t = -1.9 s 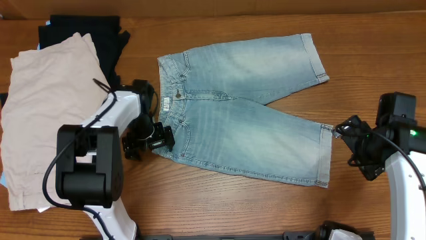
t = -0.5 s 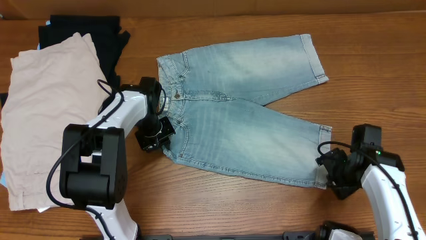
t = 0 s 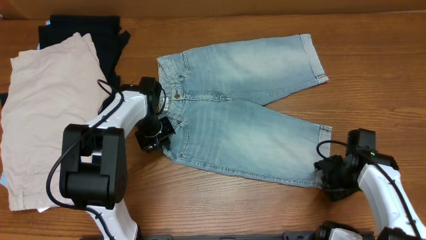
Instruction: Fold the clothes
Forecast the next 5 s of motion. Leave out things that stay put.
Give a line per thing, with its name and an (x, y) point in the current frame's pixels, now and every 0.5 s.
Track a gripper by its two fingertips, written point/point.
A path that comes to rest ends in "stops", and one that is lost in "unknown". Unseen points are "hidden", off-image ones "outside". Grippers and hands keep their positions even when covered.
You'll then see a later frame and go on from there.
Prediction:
light blue denim shorts: (244, 111) (243, 110) (240, 99) (237, 89) (238, 91) (237, 82) (228, 75) (221, 72) (217, 72) stops
robot's left gripper: (165, 150)/(166, 150) (165, 150)/(166, 150) (158, 127)/(159, 127) (147, 109)/(148, 109) (146, 111)/(147, 110) (146, 102)/(147, 102) (143, 84)/(144, 83) (126, 64)/(151, 44) (126, 74)/(154, 58) (126, 77)/(154, 61) (126, 79)/(154, 64)
robot's right gripper: (315, 172)/(325, 191) (310, 176)/(312, 178) (323, 149)/(324, 150) (333, 134)/(334, 135) (339, 136)/(340, 137) (323, 97)/(324, 98) (305, 71)/(306, 72) (295, 29)/(320, 40) (290, 54)/(314, 66) (286, 84)/(305, 93) (287, 84)/(296, 88)

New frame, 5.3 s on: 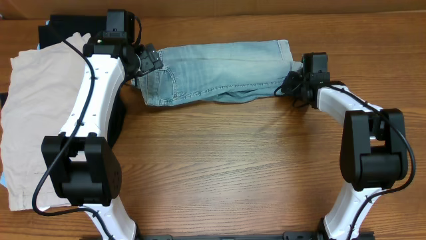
light blue denim shorts: (216, 72) (231, 87) (240, 96) (240, 96) (241, 97) (243, 98) (244, 99) (244, 99) (242, 99) (239, 99) (230, 98)
robot's left gripper: (126, 79)/(154, 64) (125, 92)/(155, 79) (131, 107)/(162, 97) (158, 110)/(174, 107) (167, 106)/(167, 106) (171, 107)/(171, 107) (174, 86)/(174, 86) (173, 70)/(173, 70) (170, 66)/(170, 66) (167, 63)/(168, 63) (142, 77)/(143, 77)
robot's right gripper: (290, 85)/(291, 86) (308, 110)/(309, 110) (304, 114)/(316, 123) (304, 113)/(315, 120) (309, 113)/(322, 123) (307, 121)/(327, 133) (308, 108)/(328, 121) (308, 118)/(327, 130) (307, 122)/(326, 134) (317, 119)/(318, 119) (318, 113)/(319, 114)

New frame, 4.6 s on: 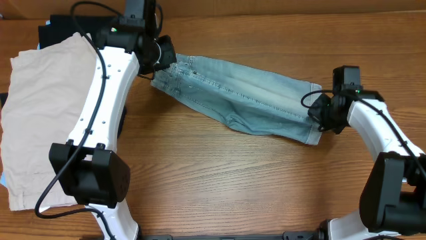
light blue denim shorts: (238, 99) (228, 97) (223, 99) (217, 99) (216, 94) (217, 93) (217, 93) (223, 95) (233, 97) (244, 99) (244, 99)
robot's left gripper: (165, 62)/(165, 62) (137, 82)/(138, 82) (125, 99)/(125, 99) (124, 89)/(124, 89) (137, 67)/(137, 67) (120, 54)/(149, 42) (120, 69)/(151, 60) (120, 71)/(152, 62) (122, 76)/(153, 67) (127, 80)/(158, 71) (142, 79)/(170, 75)
robot's right gripper: (318, 118)/(318, 118) (316, 116)/(317, 117) (314, 120)/(314, 121) (303, 111)/(304, 111) (294, 80)/(304, 84) (281, 80)/(306, 91) (285, 108)/(307, 118) (291, 113)/(302, 118) (306, 117)/(307, 117) (318, 106)/(333, 119) (320, 86)/(341, 99)

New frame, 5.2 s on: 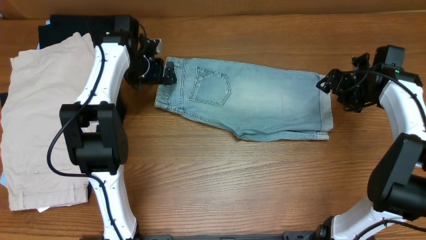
light blue denim shorts: (244, 99) (244, 99) (245, 99) (239, 95) (229, 90) (221, 86) (222, 88) (219, 85) (215, 79) (223, 80) (231, 81)
robot's left gripper: (151, 82)/(177, 81) (158, 86)/(182, 87) (176, 91)/(184, 91) (172, 92)/(173, 92) (163, 61)/(163, 61) (173, 59)/(173, 60) (177, 62)/(178, 62) (164, 60)/(165, 61) (162, 48)/(162, 49) (173, 50)/(174, 50) (211, 53)/(211, 53)
robot's right gripper: (317, 87)/(338, 99) (317, 89)/(338, 101) (319, 90)/(337, 101) (315, 92)/(325, 97) (295, 91)/(297, 91) (281, 101)/(281, 101) (282, 99)/(282, 99) (279, 96)/(279, 96) stops

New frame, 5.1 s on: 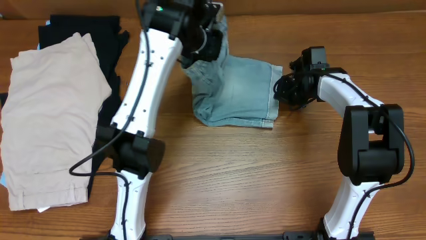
light blue denim shorts: (232, 81) (238, 87) (239, 88) (238, 89) (238, 92) (238, 106) (239, 116) (243, 109) (248, 99) (251, 98) (254, 99)
robot's left gripper: (218, 55)/(219, 55) (243, 71)/(266, 76) (224, 64)/(248, 67) (184, 57)/(208, 59) (179, 57)/(204, 58) stops
robot's right gripper: (276, 96)/(276, 96) (276, 94)/(276, 94) (297, 67)/(309, 76) (261, 77)/(275, 78) (273, 85)/(273, 85) (258, 122)/(258, 122) (229, 144)/(254, 150) (235, 137)/(262, 144) (253, 110)/(277, 120) (274, 111)/(289, 121) (263, 122)/(277, 131)

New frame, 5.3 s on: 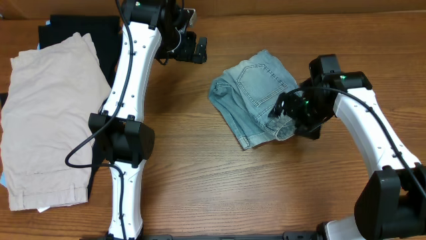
light blue denim shorts: (256, 99) (254, 98) (251, 96) (249, 91) (280, 76) (358, 54) (347, 49) (357, 47) stops
robot's left gripper: (176, 57)/(206, 59) (176, 57)/(206, 59) (176, 57)/(206, 59) (176, 56)/(206, 58) (176, 56)/(206, 58) (177, 55)/(206, 57) (177, 53)/(207, 55) (178, 50)/(207, 52) stops
robot's right gripper: (269, 117)/(294, 132) (276, 117)/(300, 136) (271, 111)/(293, 127) (273, 114)/(274, 115) (302, 82)/(303, 83) (361, 67)/(361, 68) (353, 72)/(354, 73) (365, 65)/(366, 66) (358, 58)/(372, 72) (378, 49)/(397, 68) (385, 18)/(420, 26)

